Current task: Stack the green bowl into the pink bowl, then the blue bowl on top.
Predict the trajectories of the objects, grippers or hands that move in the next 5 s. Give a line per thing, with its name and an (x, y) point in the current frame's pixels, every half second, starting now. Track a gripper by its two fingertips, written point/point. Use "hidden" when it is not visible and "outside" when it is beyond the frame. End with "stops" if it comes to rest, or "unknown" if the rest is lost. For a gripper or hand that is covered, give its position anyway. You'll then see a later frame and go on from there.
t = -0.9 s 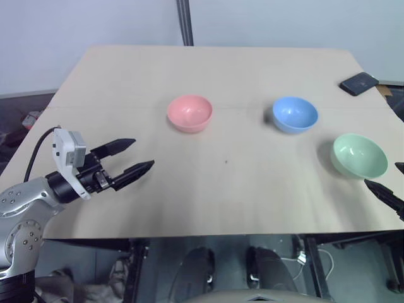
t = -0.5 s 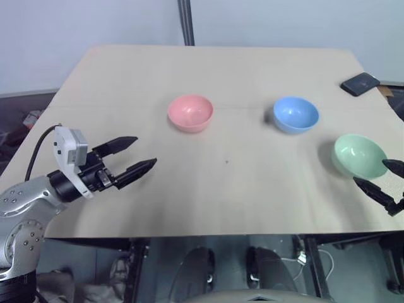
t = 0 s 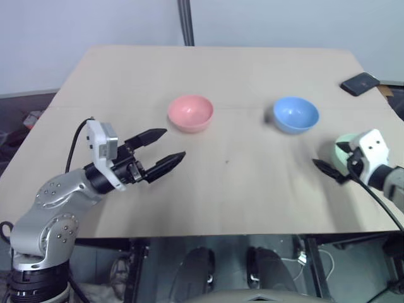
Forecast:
pink bowl: (190, 114) (190, 114) (194, 119) (215, 143) (216, 150) (214, 150) (212, 150) (209, 147) (205, 143) (202, 144) (200, 145)
green bowl: (359, 156) (359, 156) (359, 156) (359, 156) (349, 150) (331, 140) (313, 129) (245, 132) (206, 136) (203, 137) (201, 138)
blue bowl: (295, 115) (295, 115) (295, 115) (295, 115) (294, 115) (292, 114) (290, 114) (290, 114) (290, 114) (276, 105) (241, 92)
left gripper: (167, 130)/(186, 152) (182, 121)/(203, 143) (200, 123)/(218, 146) (220, 155)/(228, 167) (212, 142)/(223, 170) (199, 133)/(211, 160) (186, 123)/(198, 151) (179, 129)/(193, 154) (174, 132)/(190, 155) (171, 129)/(189, 151) (165, 130)/(185, 151)
right gripper: (335, 143)/(312, 159) (294, 139)/(277, 161) (273, 134)/(259, 161) (289, 138)/(272, 163) (294, 139)/(279, 158) (297, 139)/(287, 151) (299, 139)/(294, 144) (256, 127)/(246, 142) (243, 109)/(229, 136) (259, 106)/(247, 119) (232, 108)/(224, 115)

